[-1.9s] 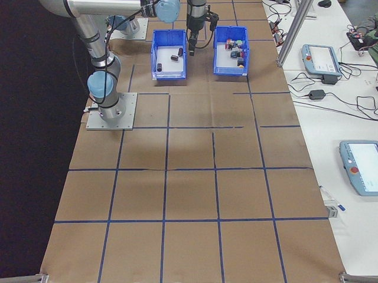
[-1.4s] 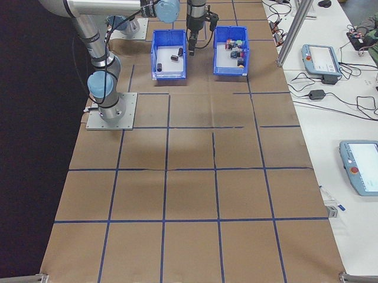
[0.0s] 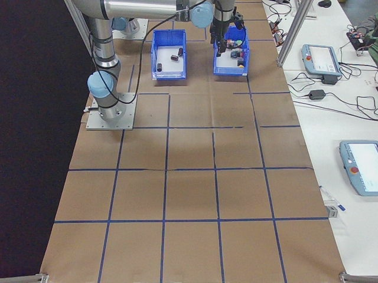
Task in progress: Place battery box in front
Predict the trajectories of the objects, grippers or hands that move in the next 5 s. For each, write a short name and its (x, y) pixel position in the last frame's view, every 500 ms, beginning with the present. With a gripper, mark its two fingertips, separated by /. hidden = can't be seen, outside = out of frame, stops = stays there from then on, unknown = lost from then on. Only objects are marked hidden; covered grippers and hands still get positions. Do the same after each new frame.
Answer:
blue bin with dark batteries: (169, 54) (169, 54) (169, 54) (169, 54) (169, 54) (169, 54) (169, 54) (169, 54) (173, 51) (185, 41) (197, 30)
blue bin with colored push buttons: (231, 51) (231, 51) (231, 51) (231, 51) (231, 51) (231, 51) (231, 51) (232, 51) (236, 54) (238, 67) (240, 79)
left gripper: outside outside outside outside (146, 38)/(161, 38) (147, 42)/(160, 42) (148, 47)/(160, 47) (150, 50)/(158, 50) (156, 46)/(159, 46) (169, 33)/(172, 33) (181, 20)/(185, 20)
right gripper: (219, 56)/(214, 46) (219, 43)/(227, 41) (218, 35)/(234, 37) (216, 35)/(231, 37) (213, 36)/(228, 36) (213, 38)/(226, 38) (213, 41)/(224, 41) (216, 42)/(223, 42) (221, 41)/(225, 41) (223, 53)/(227, 53) (226, 64)/(229, 64)

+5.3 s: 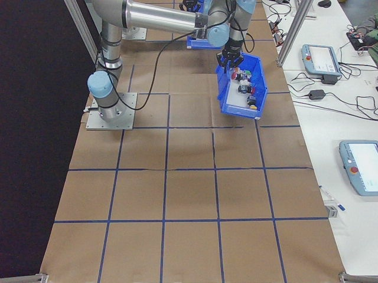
blue bin with dark batteries: (204, 25) (230, 30) (241, 39) (243, 50) (242, 52) (241, 54) stops
blue bin with colored push buttons: (242, 86) (235, 97) (232, 101) (232, 102) (226, 102) (219, 101) (213, 99) (205, 89) (197, 78) (192, 68) (188, 60)
left gripper: (188, 13)/(192, 13) (211, 18)/(215, 18) (222, 27)/(226, 27) (226, 38)/(230, 38) (224, 40)/(232, 40) (222, 41)/(234, 41) (220, 42)/(236, 42) outside outside outside outside
right gripper: (227, 70)/(230, 70) (218, 82)/(221, 82) (214, 87)/(218, 87) (213, 88)/(217, 88) (207, 88)/(211, 88) (201, 88)/(205, 88) (195, 86)/(198, 86) (187, 76)/(191, 76) (179, 66)/(183, 66) (174, 56)/(177, 56) (170, 49)/(175, 49)

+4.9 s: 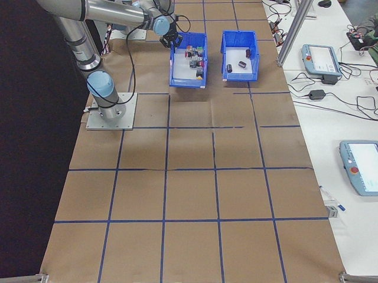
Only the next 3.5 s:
right gripper: (171, 48)/(174, 48) (170, 50)/(175, 50) (169, 51)/(177, 51) (167, 48)/(183, 48) (182, 52)/(190, 48) (197, 57)/(198, 48) (202, 57)/(201, 48) (202, 57)/(203, 48)

